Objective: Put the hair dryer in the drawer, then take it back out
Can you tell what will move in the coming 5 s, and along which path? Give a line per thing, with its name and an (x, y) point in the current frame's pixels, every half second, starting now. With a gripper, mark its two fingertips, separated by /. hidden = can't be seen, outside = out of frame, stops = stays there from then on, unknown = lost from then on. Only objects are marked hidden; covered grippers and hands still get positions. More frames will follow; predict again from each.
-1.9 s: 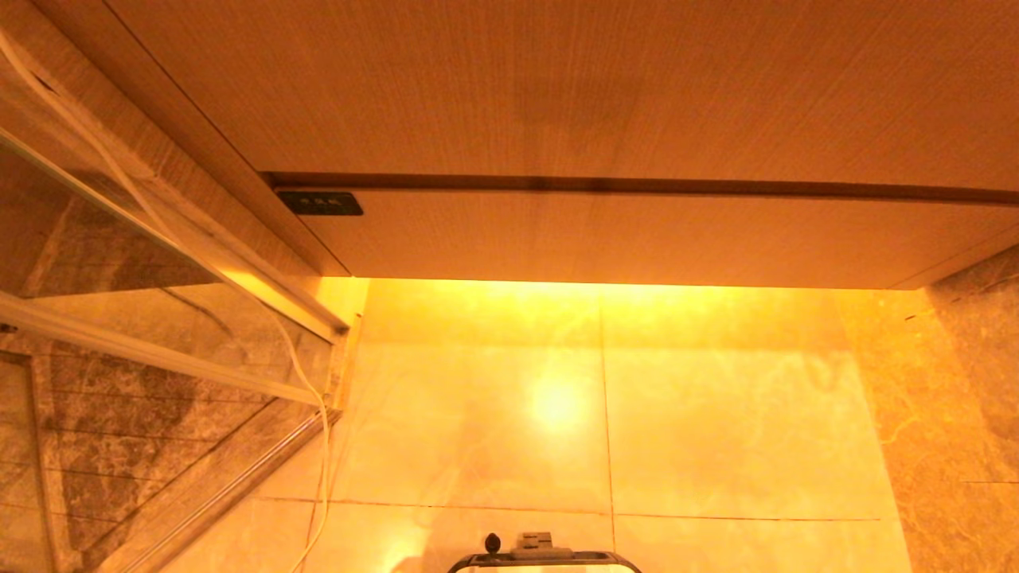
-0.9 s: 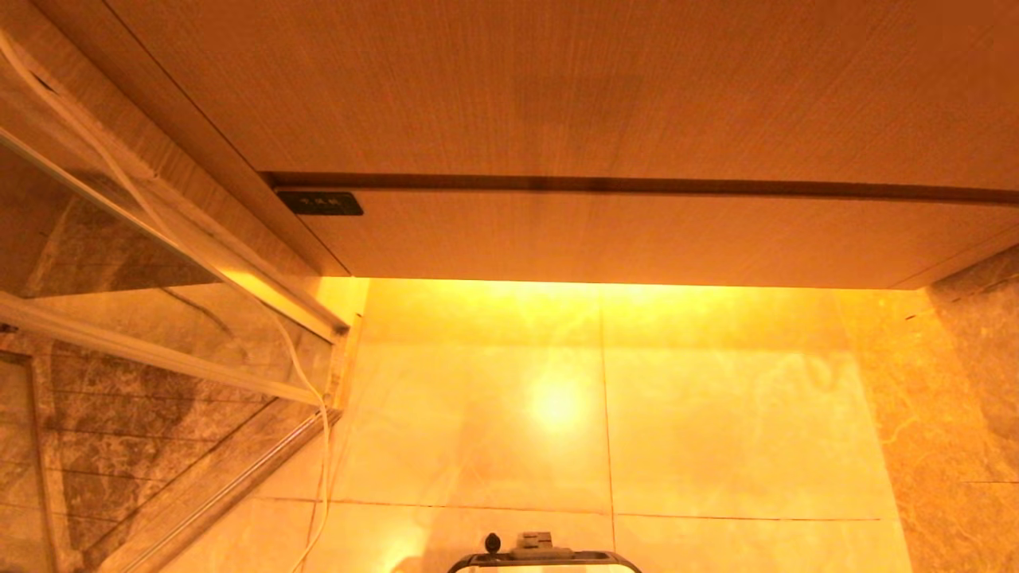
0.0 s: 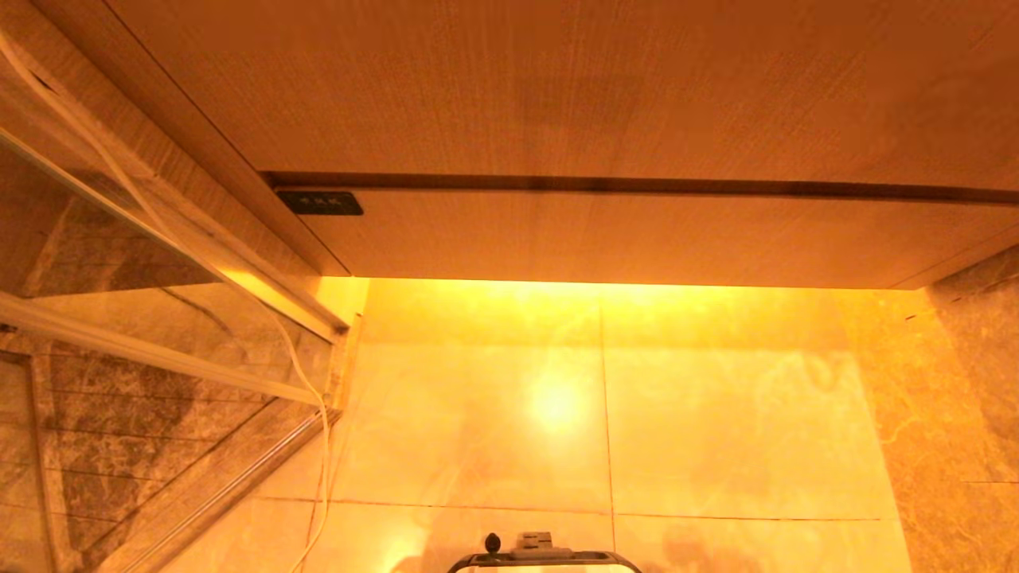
robot's right gripper: outside outside (896, 335)/(896, 332) (883, 335)/(884, 332) (863, 331)/(873, 276) (808, 295)/(817, 200) (746, 264)/(759, 171) (708, 284)/(713, 200) (712, 267)/(722, 183) (709, 252)/(727, 167) (700, 247)/(720, 165)

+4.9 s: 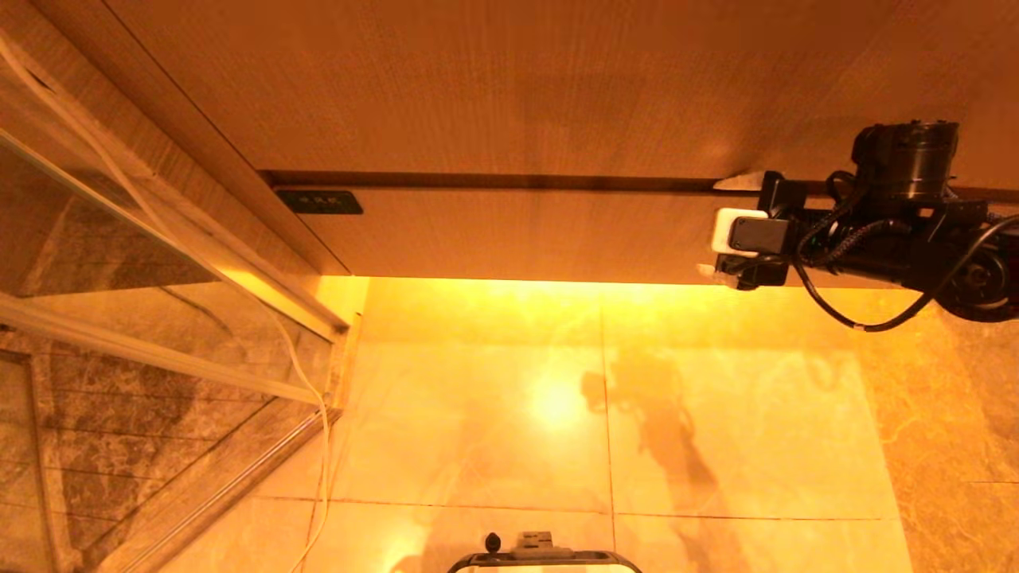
wooden drawer: (643, 236) (643, 236) (643, 236) (642, 256) (641, 276) (640, 294) (640, 300) (640, 305) (640, 311) (640, 319) (640, 331)
robot's right gripper: (701, 248)/(720, 165) (690, 241)/(716, 162) (681, 252)/(705, 176) (684, 289)/(701, 212) (704, 320)/(716, 239) (742, 360)/(749, 268) (814, 364)/(829, 252) (907, 367)/(951, 235) (956, 313)/(996, 229) outside outside

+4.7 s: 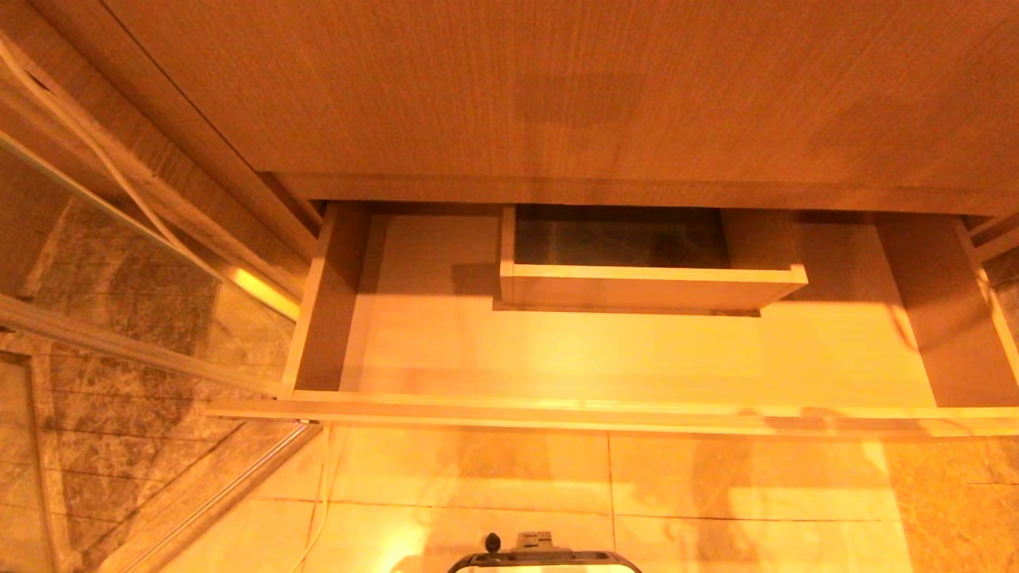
wooden drawer: (640, 323) (640, 338) (640, 354) (640, 367) (640, 368) (640, 368) (639, 370) (635, 377) (631, 384) stops

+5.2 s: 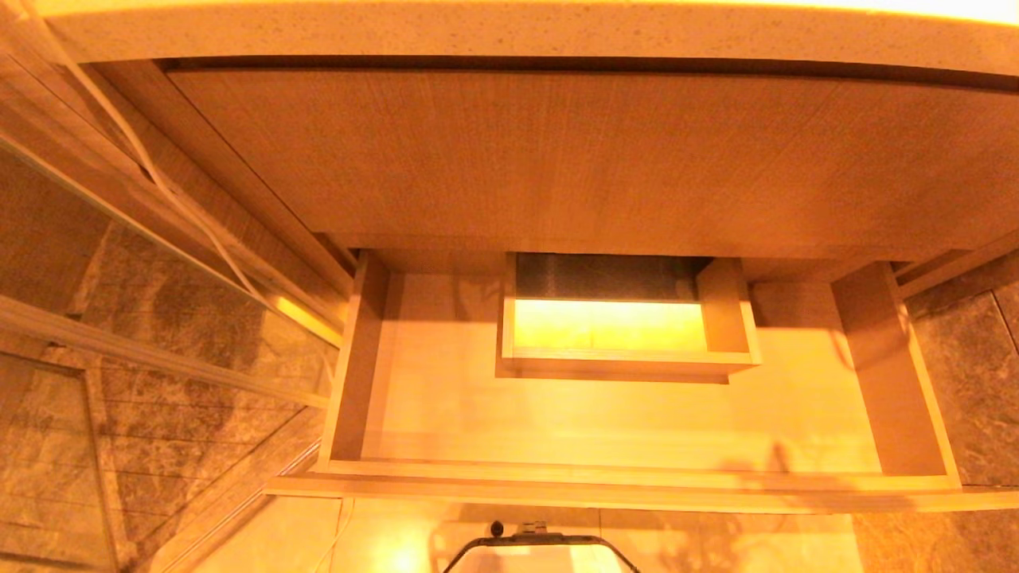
wooden drawer: (631, 385) (632, 414) (634, 431) (635, 448) stops

